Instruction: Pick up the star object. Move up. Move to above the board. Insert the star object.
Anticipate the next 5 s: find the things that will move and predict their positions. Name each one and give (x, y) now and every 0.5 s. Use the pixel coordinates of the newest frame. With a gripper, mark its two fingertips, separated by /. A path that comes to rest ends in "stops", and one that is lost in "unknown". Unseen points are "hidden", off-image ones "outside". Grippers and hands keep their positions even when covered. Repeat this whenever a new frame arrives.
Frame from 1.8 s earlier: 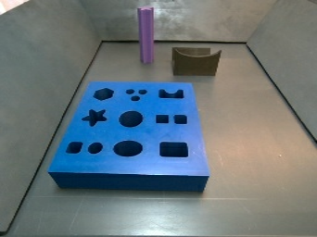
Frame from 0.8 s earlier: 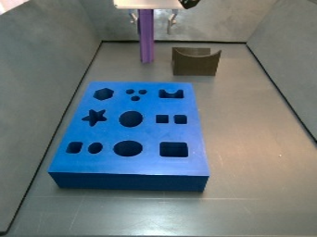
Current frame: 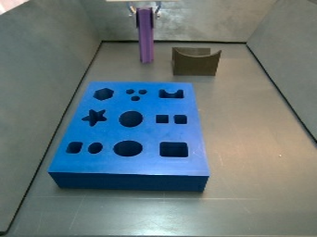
purple star peg: (146, 36) (146, 36) (144, 35) (144, 28) (144, 20) (140, 10) (138, 3) (138, 2) (142, 4) (151, 6) (157, 8)
gripper: (156, 26)/(139, 26) (153, 28)/(140, 28) (151, 27)/(138, 27) (152, 26)/(139, 26) (152, 8)/(138, 9) outside outside outside outside outside outside

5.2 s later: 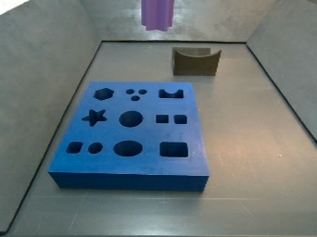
purple star peg: (158, 8) (155, 13) (153, 19) (127, 40) (97, 66) (89, 75) (90, 76) (88, 78) (91, 79) (98, 78) (106, 77)
blue board with shaped holes: (132, 133) (132, 133) (132, 133) (132, 133) (132, 133) (132, 133) (132, 133) (132, 133) (135, 133) (141, 132) (149, 130)
gripper: outside outside outside (140, 24)/(116, 19) (105, 63)/(83, 56) (100, 67)/(79, 60) (104, 69)/(83, 62) (98, 71)/(78, 64) (101, 72)/(82, 64) (116, 69)/(98, 61) (117, 71)/(100, 64)

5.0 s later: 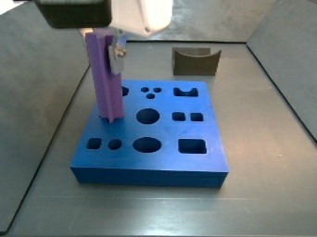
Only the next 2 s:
purple star peg: (106, 77) (108, 82) (110, 87) (112, 89) (113, 89)
gripper: (117, 71)/(100, 64) (125, 85)/(108, 78) (121, 92)/(106, 85) stops

